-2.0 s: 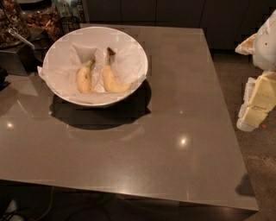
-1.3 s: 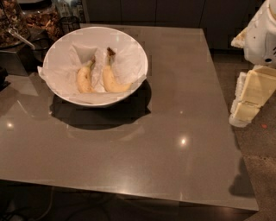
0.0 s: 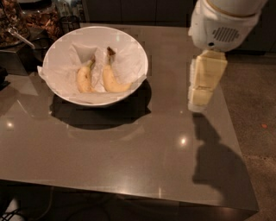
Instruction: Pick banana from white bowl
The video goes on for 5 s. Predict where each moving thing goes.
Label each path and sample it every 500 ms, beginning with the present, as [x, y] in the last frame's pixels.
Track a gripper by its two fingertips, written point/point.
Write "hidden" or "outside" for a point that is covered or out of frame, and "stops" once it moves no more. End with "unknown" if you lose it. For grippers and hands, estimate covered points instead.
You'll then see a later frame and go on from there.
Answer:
robot gripper: [196, 109]/[190, 34] [179, 101]/[173, 30] [165, 93]/[162, 27] [148, 84]/[148, 26] [139, 82]/[139, 28] [127, 75]/[133, 28] [115, 70]/[128, 33] [113, 68]/[126, 40] [112, 66]/[124, 47] [106, 73]/[124, 54] [100, 73]/[127, 47]

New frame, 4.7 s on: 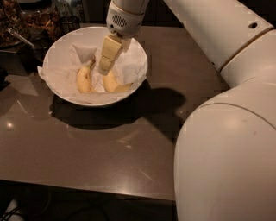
robot gripper: [103, 73]/[125, 50] [99, 73]/[128, 45] [99, 74]/[128, 47] [100, 76]/[127, 53] [102, 77]/[126, 58] [102, 79]/[123, 63] [103, 81]/[121, 69] [104, 83]/[119, 74] [104, 85]/[119, 77] [105, 87]/[119, 81] [105, 88]/[119, 81]

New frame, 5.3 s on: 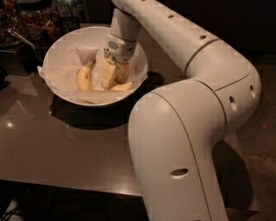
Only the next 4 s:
large yellow banana: [112, 78] [111, 77] [114, 72] [116, 68] [117, 66] [122, 69] [125, 73] [129, 80] [132, 88]
robot gripper: [105, 88]/[119, 81] [107, 87]/[116, 80] [111, 81]/[118, 74] [113, 75]/[120, 69] [111, 74]/[119, 67] [113, 75]/[121, 68] [114, 78]/[123, 70] [118, 84]/[127, 76] [120, 93]/[130, 84]

